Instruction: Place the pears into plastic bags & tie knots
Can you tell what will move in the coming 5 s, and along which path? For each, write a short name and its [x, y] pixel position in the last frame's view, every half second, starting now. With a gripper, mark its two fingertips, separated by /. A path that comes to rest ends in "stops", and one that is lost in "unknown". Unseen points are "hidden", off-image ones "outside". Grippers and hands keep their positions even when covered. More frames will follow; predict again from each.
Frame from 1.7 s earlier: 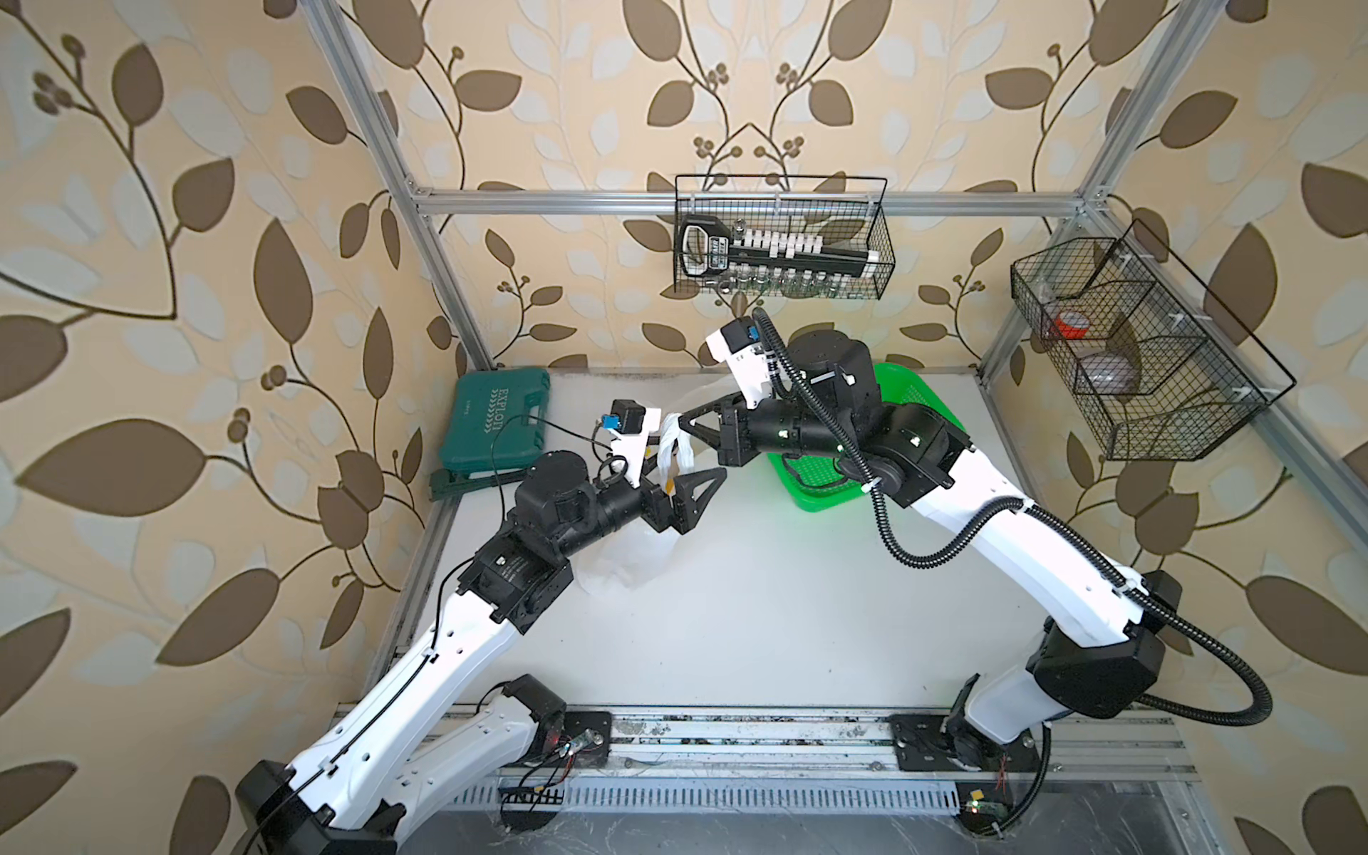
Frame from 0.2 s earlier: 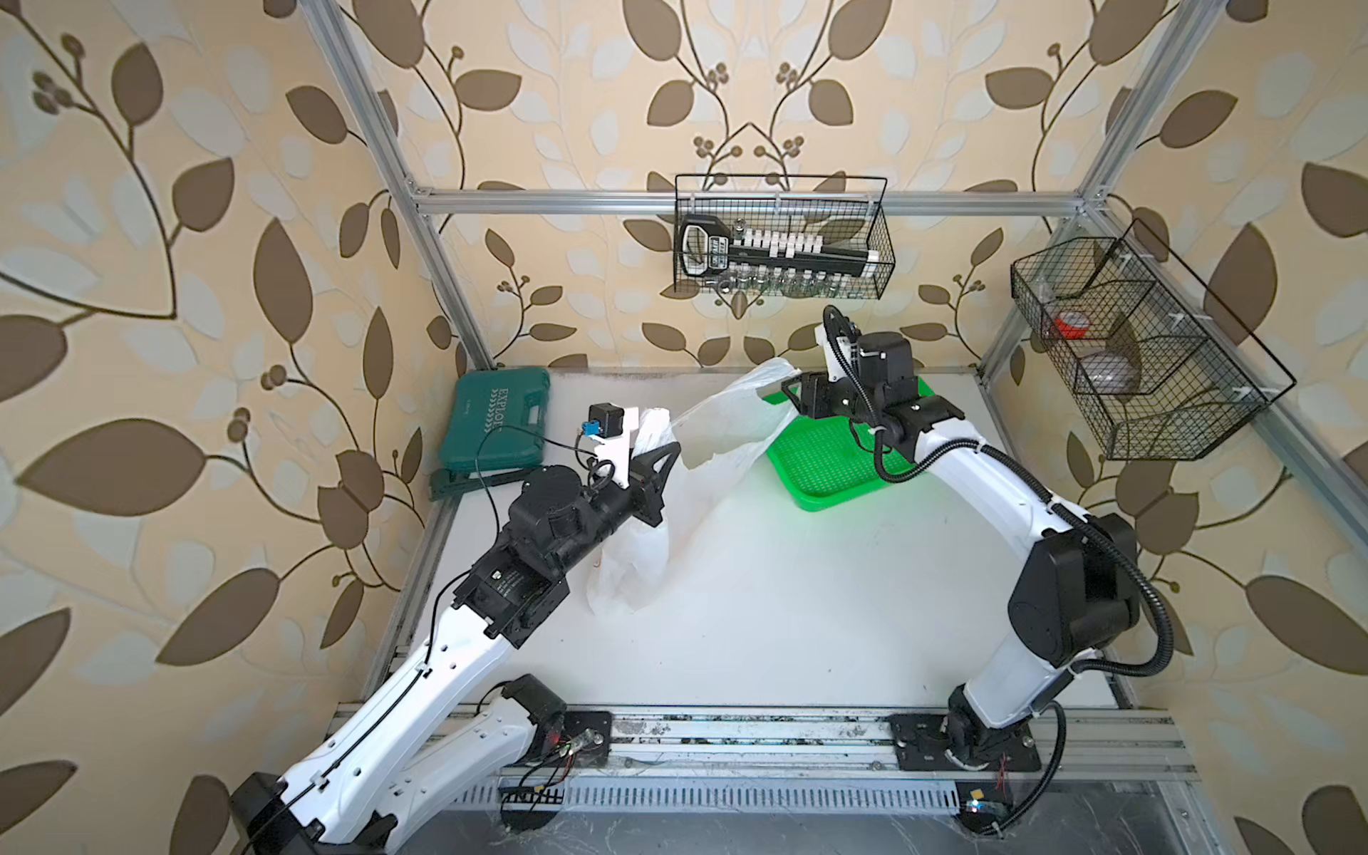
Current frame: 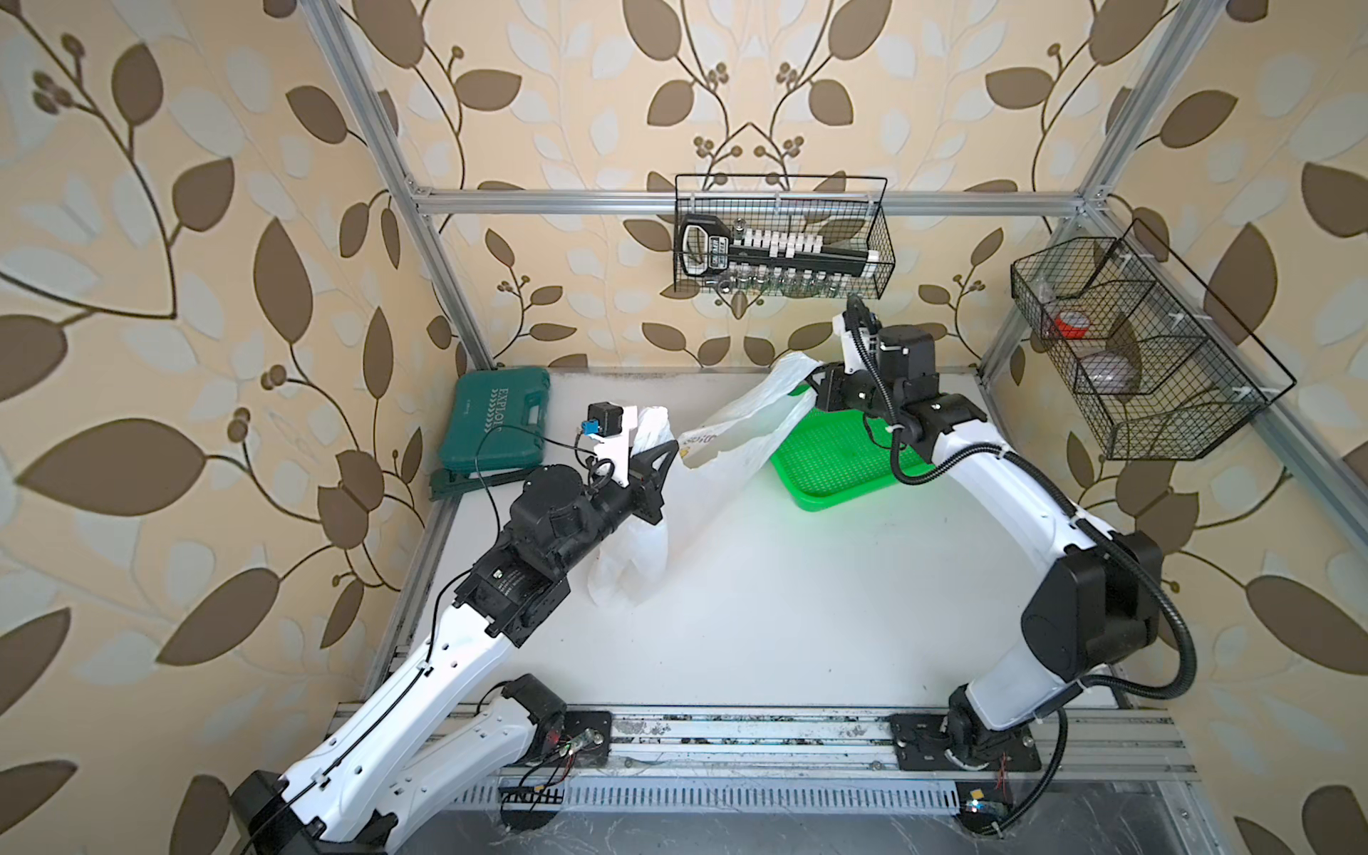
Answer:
white plastic bag with pears: [671, 489] [747, 485] [729, 485] [709, 488] [733, 486] [742, 488] [734, 493] stops
green plastic basket: [861, 436] [893, 434] stops
robot's left gripper: [676, 446]/[678, 446] [695, 414]/[697, 414] [691, 397]/[693, 398] [718, 424]/[719, 425] [736, 411]/[737, 413] [738, 418]/[739, 419] [740, 424]/[740, 426] [697, 405]/[719, 431] [735, 397]/[756, 416] [740, 412]/[745, 417] [739, 427]/[740, 427]
robot's right gripper: [807, 374]/[808, 373] [924, 366]/[926, 366] [848, 396]/[877, 397] [825, 369]/[857, 355] [731, 378]/[745, 353] [713, 391]/[718, 364] [695, 382]/[696, 380] [700, 366]/[700, 365] [687, 375]/[688, 374] [690, 365]/[691, 364] [693, 359]/[695, 358]

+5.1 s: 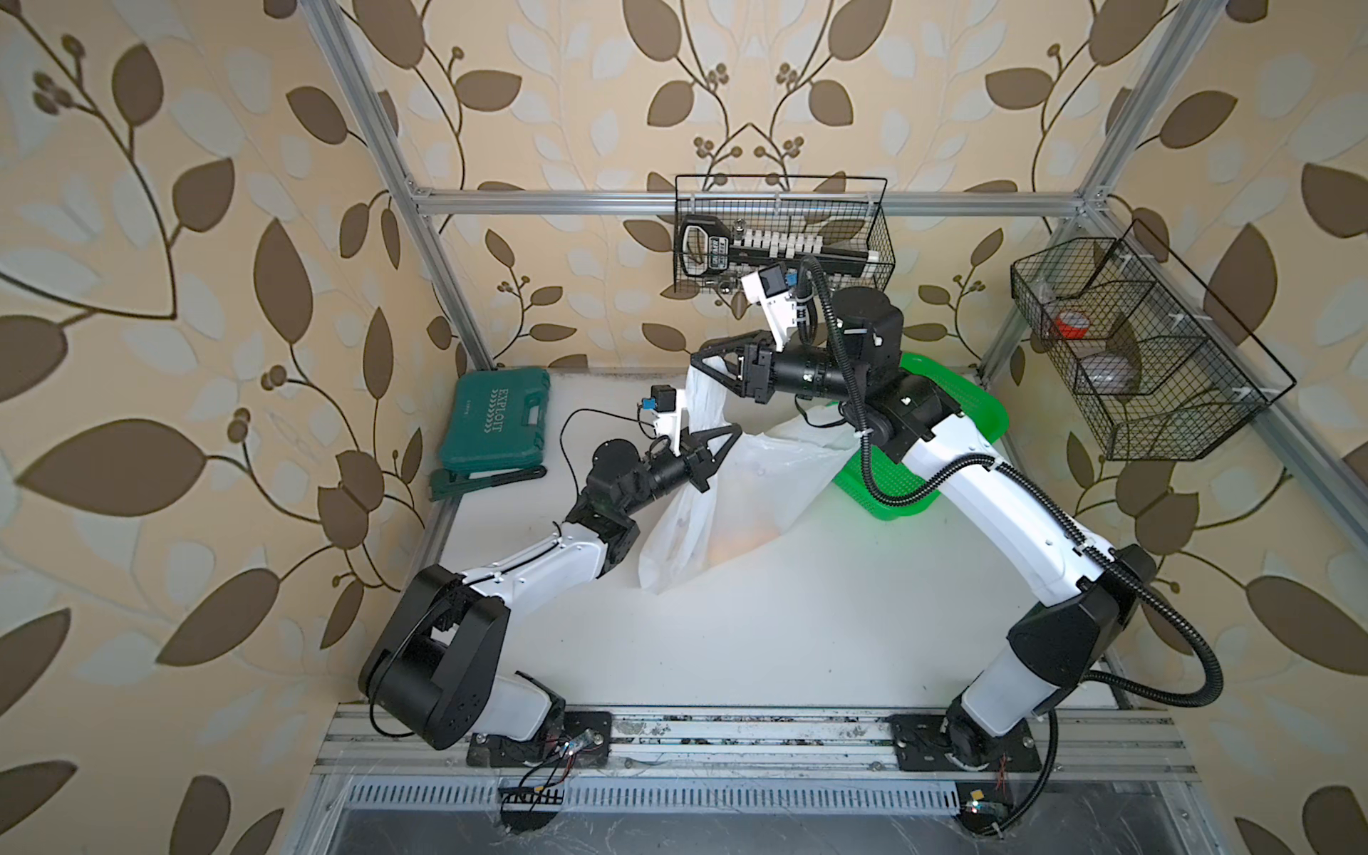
white plastic bag with pears: [729, 489] [730, 491] [731, 492] [737, 490] [760, 487] [744, 493] [729, 500] [720, 502] stops
robot's left gripper: [739, 429]/[740, 429] [737, 442]/[739, 442] [736, 445]/[737, 446] [736, 446]/[737, 446] [711, 424]/[712, 425] [718, 429]/[719, 429] [720, 428]/[721, 429] [721, 430]/[722, 431] [722, 431]/[723, 431] [723, 432]/[724, 433] [730, 445]/[730, 445]
robot's right gripper: [695, 355]/[704, 349] [852, 396]/[891, 389] [843, 439]/[885, 432] [851, 422]/[854, 422] [869, 415]/[871, 415] [815, 427]/[855, 423] [828, 512]/[861, 484] [784, 488]/[816, 465] [779, 461]/[792, 447] [776, 461]/[777, 459] [768, 429]/[770, 427]

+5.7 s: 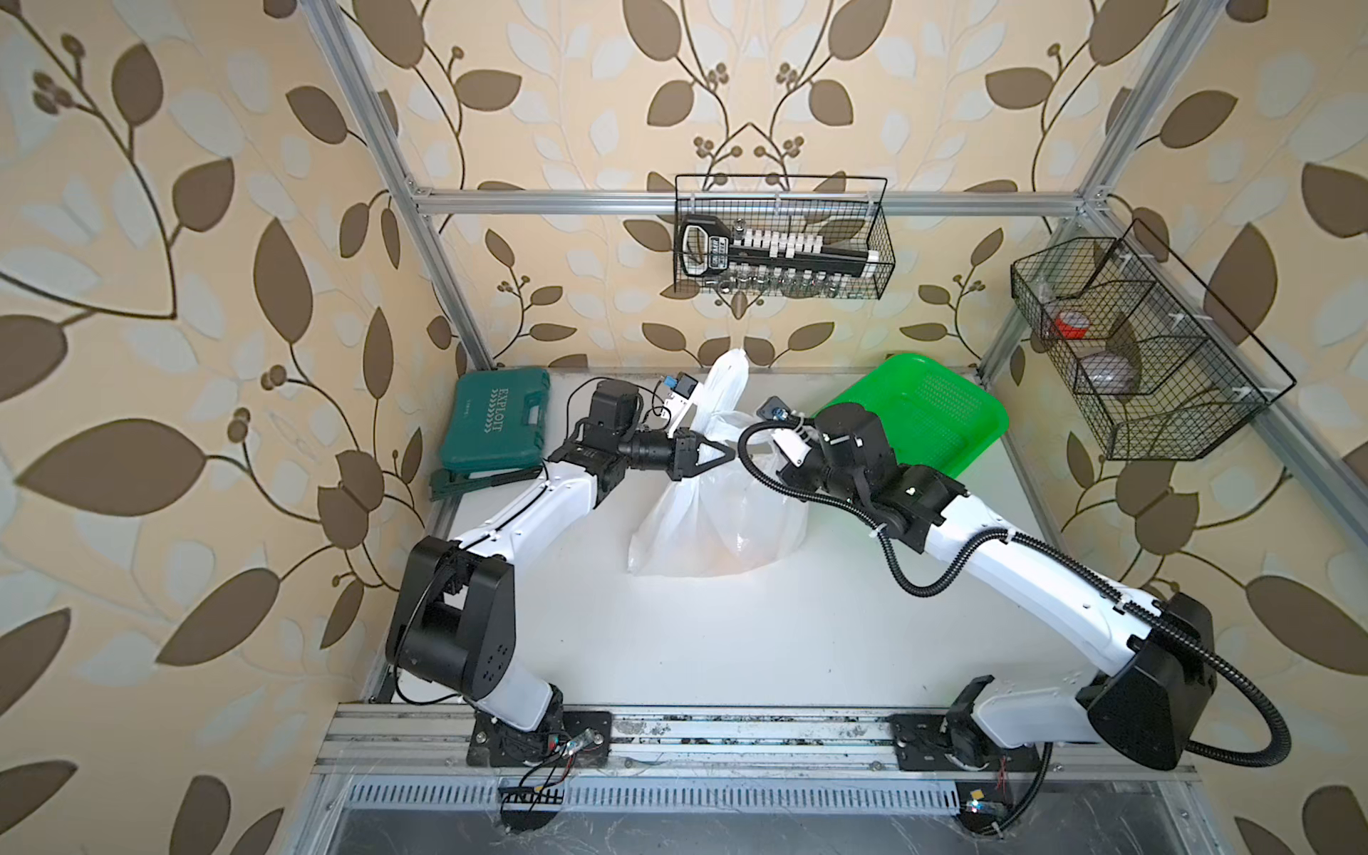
robot's right gripper: [776, 443]/[777, 441] [767, 449]/[769, 447] [758, 455]/[760, 453] [760, 454]/[762, 452] [764, 453]/[765, 451] [775, 441]/[777, 439] [774, 459]/[776, 457] [763, 470]/[765, 467] [764, 469]/[766, 467] [774, 453]/[809, 423] [756, 397]/[779, 379]

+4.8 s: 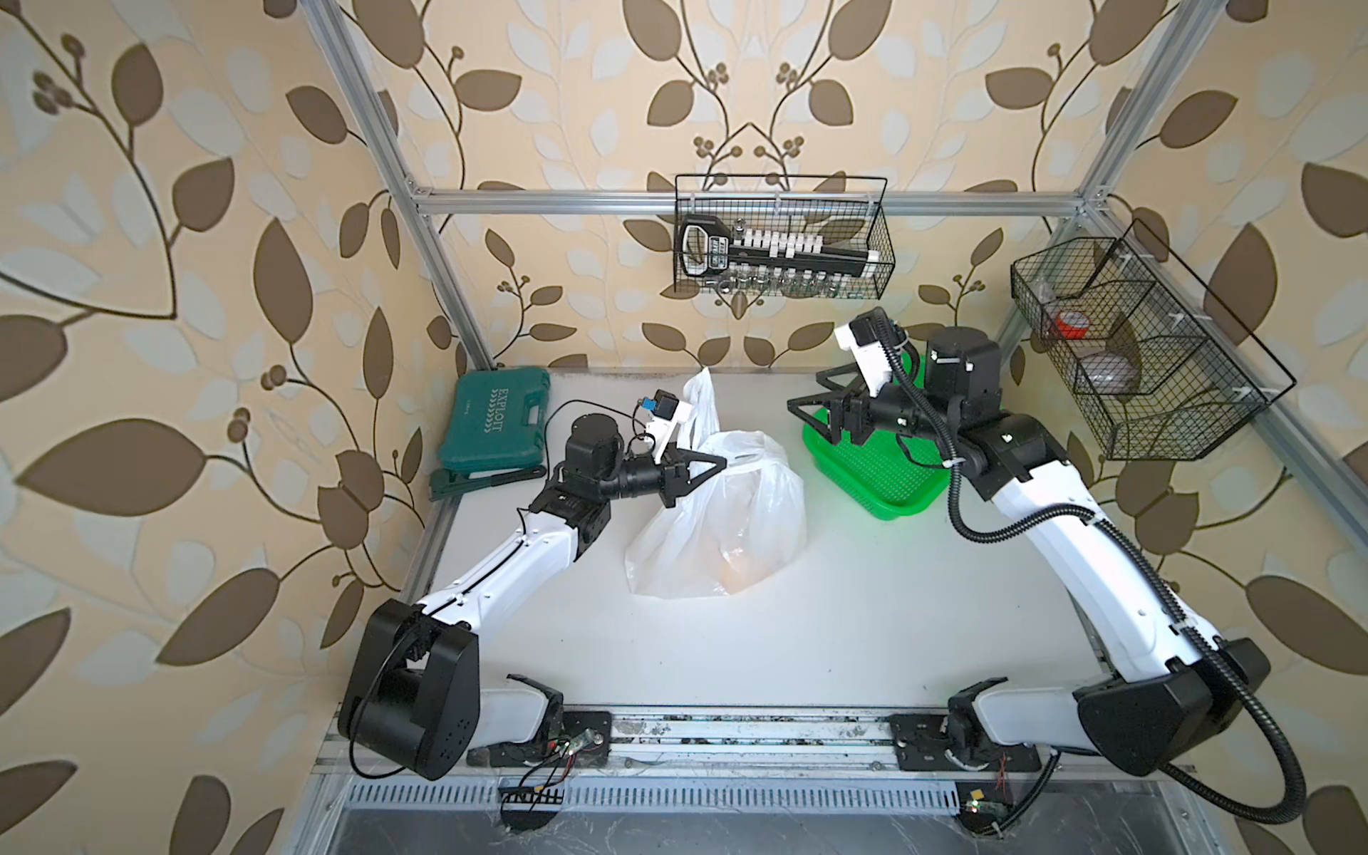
robot's left gripper: [724, 462]/[725, 463] [726, 461]/[727, 462] [727, 460]/[728, 461] [721, 445]/[722, 446] [717, 440]/[718, 441] [719, 443]/[720, 444] [723, 439]/[724, 440] [727, 434]/[728, 435] stops
robot's right gripper: [788, 405]/[815, 380] [715, 394]/[734, 384] [701, 372]/[703, 370] [761, 397]/[761, 396] [762, 429]/[777, 419] [706, 369]/[718, 364] [763, 397]/[763, 397] [752, 463]/[754, 463] stops

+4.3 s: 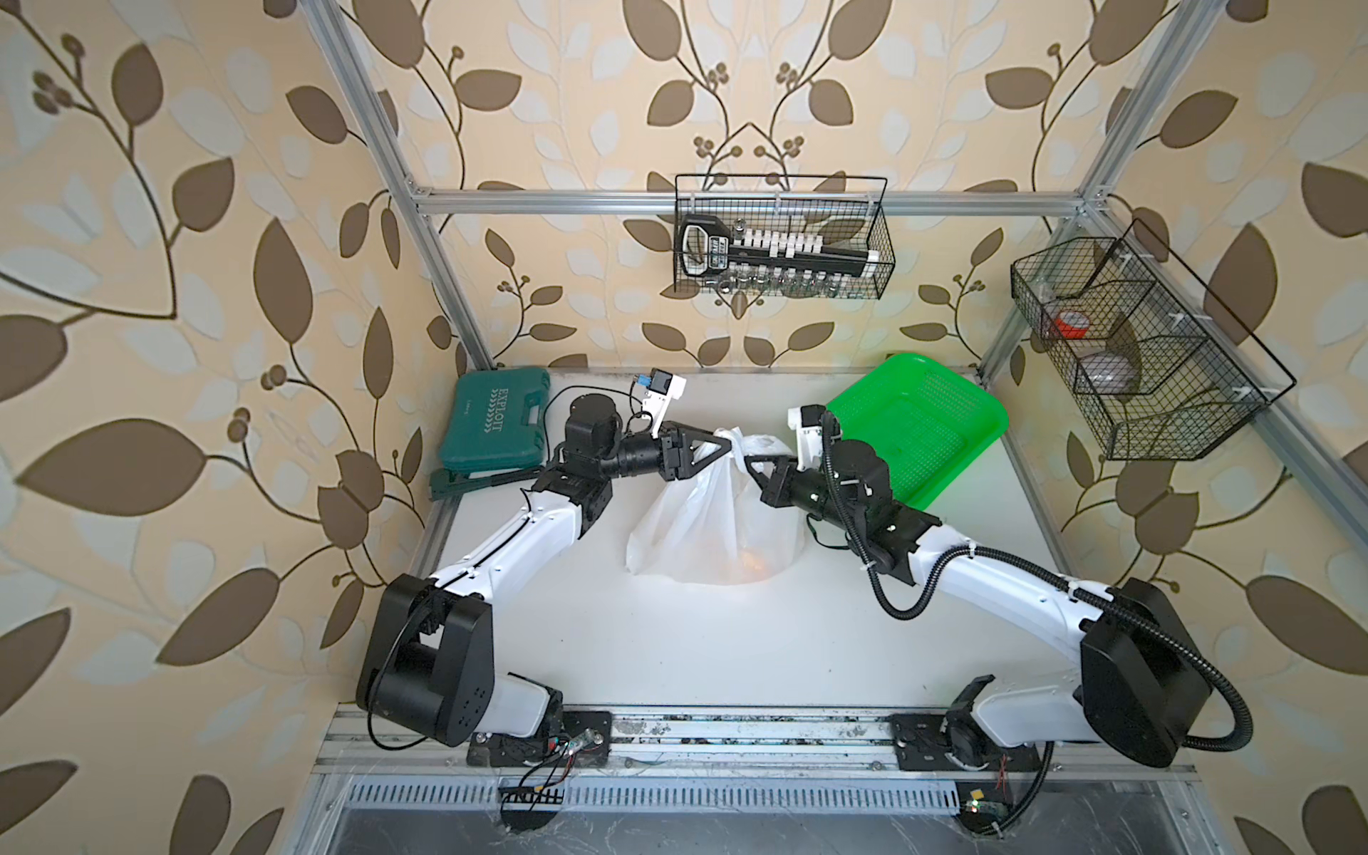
robot's right gripper: [745, 460]/[747, 460] [745, 461]/[746, 461] [745, 462]/[747, 462] [764, 464]/[784, 466] [750, 472]/[764, 478] [742, 424]/[755, 434] [753, 421]/[760, 426] [803, 455]/[828, 456] [761, 453]/[779, 451] [808, 469]/[810, 468] [807, 511]/[834, 509]

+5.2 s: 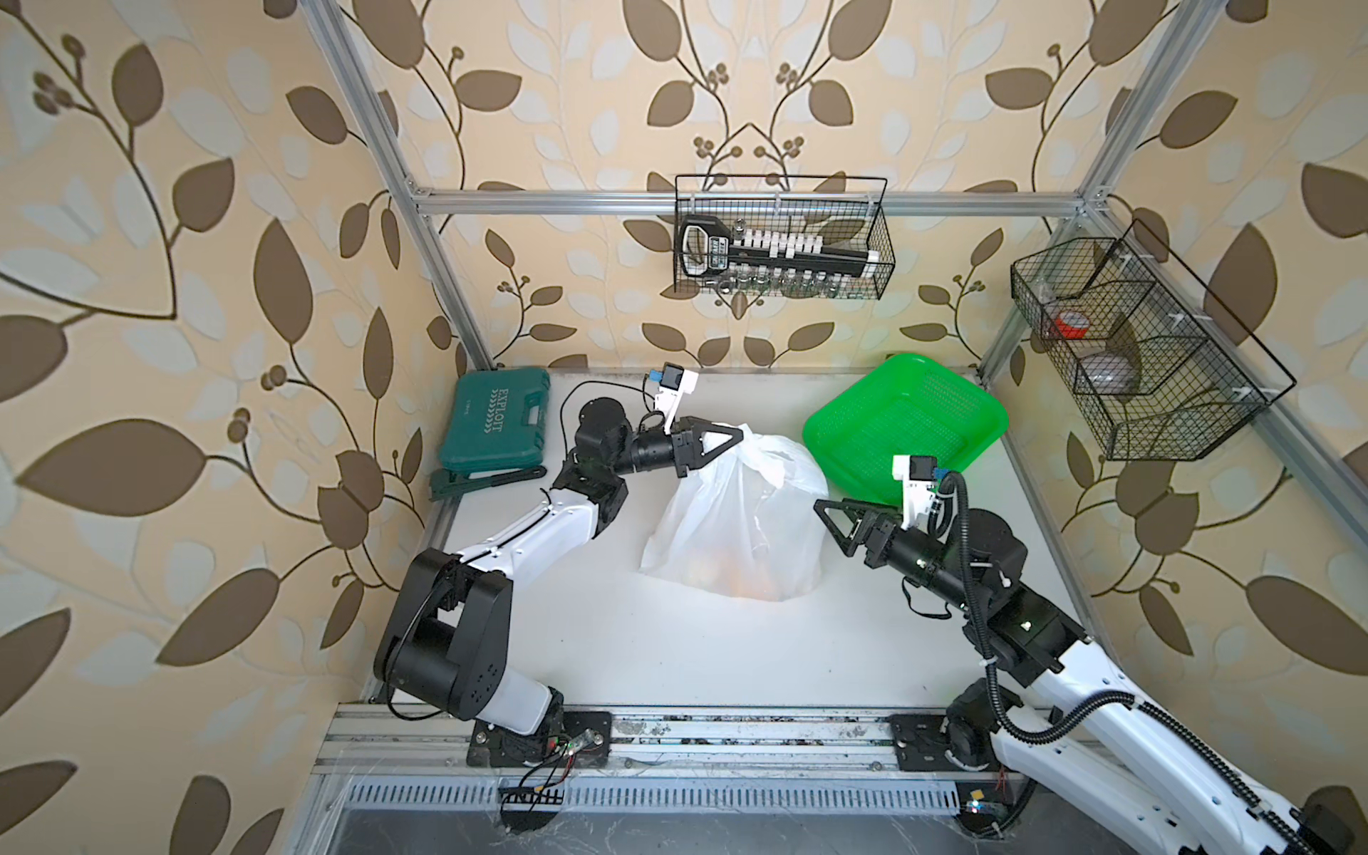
robot's right gripper: [815, 505]/[840, 504] [753, 499]/[769, 508] [756, 432]/[768, 443] [742, 419]/[747, 428] [765, 443]/[772, 444] [759, 488]/[773, 490] [732, 472]/[750, 479] [721, 463]/[740, 472] [724, 458]/[744, 470] [721, 453]/[740, 467] [720, 433]/[737, 447]

